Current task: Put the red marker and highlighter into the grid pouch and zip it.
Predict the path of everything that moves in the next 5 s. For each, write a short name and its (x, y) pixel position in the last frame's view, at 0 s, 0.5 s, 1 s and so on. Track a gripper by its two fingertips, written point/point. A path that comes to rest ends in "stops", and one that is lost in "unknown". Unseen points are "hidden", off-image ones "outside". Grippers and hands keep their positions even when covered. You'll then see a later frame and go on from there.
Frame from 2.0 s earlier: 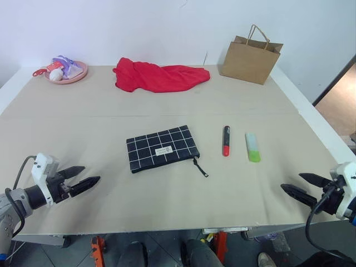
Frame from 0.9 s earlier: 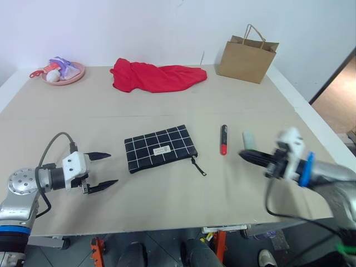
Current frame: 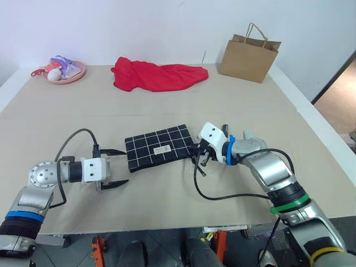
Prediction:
black grid pouch: (162, 149) (162, 149) (162, 149) (162, 149) (161, 146) (161, 143) (162, 127) (166, 124) (169, 125) stops
left gripper: (126, 153)/(129, 180) (126, 154)/(129, 180) (134, 146)/(138, 170) (142, 141)/(148, 164) (148, 150)/(152, 157) (148, 153)/(150, 156) (148, 135)/(149, 140) (151, 131)/(152, 135) (154, 133)/(156, 136) stops
right gripper: (187, 147)/(186, 150) (185, 150)/(184, 152) (185, 150)/(184, 152) (185, 150)/(184, 152) (185, 150)/(184, 152) (191, 144)/(188, 149) (215, 120)/(204, 131) (216, 120)/(201, 131) (209, 123)/(197, 132) (201, 124)/(197, 127) (184, 130)/(181, 133)

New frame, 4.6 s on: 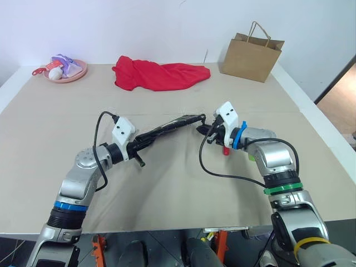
black grid pouch: (168, 128) (169, 128) (170, 129) (173, 130) (177, 133) (176, 142) (175, 141) (175, 142) (175, 143) stops
green highlighter: (253, 147) (253, 147) (253, 147) (253, 147) (253, 147) (253, 147) (253, 147) (253, 143) (239, 132) (228, 148) (225, 149)
left gripper: (154, 135)/(156, 139) (155, 135)/(157, 139) (156, 135)/(158, 139) (157, 136)/(159, 140) (156, 140)/(157, 144) (156, 150)/(157, 154) stops
right gripper: (199, 126)/(196, 129) (180, 131)/(178, 134) (161, 137)/(159, 140) (175, 138)/(171, 145) (227, 133)/(216, 149) (258, 140)/(241, 150) (262, 149)/(246, 154) (260, 146)/(250, 150) (248, 132)/(240, 142) (236, 146)/(231, 158) (233, 146)/(229, 158)

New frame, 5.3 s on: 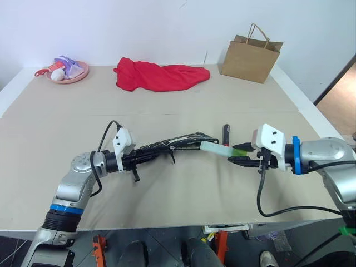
green highlighter: (224, 150) (206, 142) (189, 146) hidden hidden hidden hidden hidden hidden hidden hidden
red and black marker: (226, 141) hidden (226, 141) (226, 141) (226, 141) (226, 141) (226, 135) (230, 111) (234, 110) (225, 148) (222, 152)
right gripper: (231, 147)/(227, 159) (212, 138)/(209, 149) (194, 142)/(191, 153) (193, 135)/(193, 153) (221, 132)/(214, 147) (237, 135)/(222, 141) (228, 133)/(216, 138) (236, 114)/(227, 119) (245, 115)/(239, 122) (234, 147)/(231, 156) (230, 149)/(227, 159)

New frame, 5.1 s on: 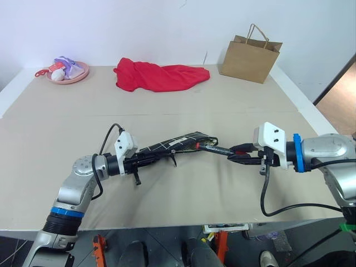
black grid pouch: (178, 145) (178, 146) (178, 147) (179, 144) (180, 144) (181, 145) (181, 145) (181, 144) (182, 145) (184, 145) (186, 148)
red and black marker: (221, 151) (207, 151) (192, 152) hidden hidden hidden hidden hidden hidden hidden hidden
left gripper: (159, 154)/(160, 158) (159, 154)/(161, 158) (160, 154)/(161, 158) (162, 153)/(163, 157) (163, 153)/(164, 157) (163, 153)/(164, 157) (164, 153)/(165, 157) (165, 154)/(166, 157) (165, 154)/(166, 157) (165, 154)/(167, 157) (167, 155)/(167, 160)
right gripper: (230, 149)/(227, 158) (215, 148)/(212, 157) (203, 144)/(200, 155) (217, 122)/(211, 144) (213, 129)/(206, 150) (188, 144)/(181, 158) (174, 154)/(171, 157) (191, 151)/(188, 155) (221, 148)/(219, 152) (225, 149)/(222, 153) (235, 148)/(231, 155)

